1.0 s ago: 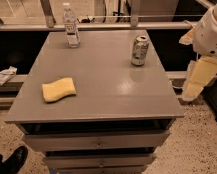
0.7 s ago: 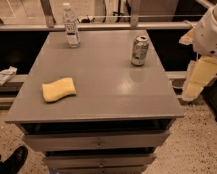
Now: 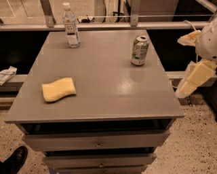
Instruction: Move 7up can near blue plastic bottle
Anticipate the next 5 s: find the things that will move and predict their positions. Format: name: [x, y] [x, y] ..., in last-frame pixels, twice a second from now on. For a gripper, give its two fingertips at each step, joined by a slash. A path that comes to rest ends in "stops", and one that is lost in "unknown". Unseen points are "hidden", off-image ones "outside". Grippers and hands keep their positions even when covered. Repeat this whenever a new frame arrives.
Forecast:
green and silver 7up can: [140, 50] [140, 50] [140, 50] [140, 50] [140, 50] [140, 49] [139, 43] [136, 38] [130, 36] [113, 29] [97, 25]
robot gripper: [179, 95]/[179, 41] [165, 78]/[173, 34] [153, 61]/[168, 31] [144, 57]/[161, 34] [135, 54]/[148, 38] [129, 49]/[136, 41] [129, 41]/[133, 36] [127, 36]/[131, 30] [121, 34]/[125, 28] [103, 26]/[107, 21] [86, 23]/[91, 18]

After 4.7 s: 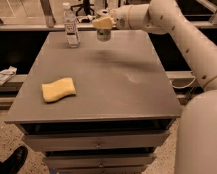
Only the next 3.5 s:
green and silver 7up can: [103, 25] [93, 25] [87, 28] [83, 32] [83, 33] [84, 34] [85, 35] [86, 35]
robot gripper: [94, 23]/[98, 18] [83, 22]/[88, 17] [76, 25]/[81, 20] [73, 29]/[78, 24] [73, 31]/[78, 25] [76, 34]/[83, 25] [80, 37]/[88, 25] [82, 39]/[92, 24]

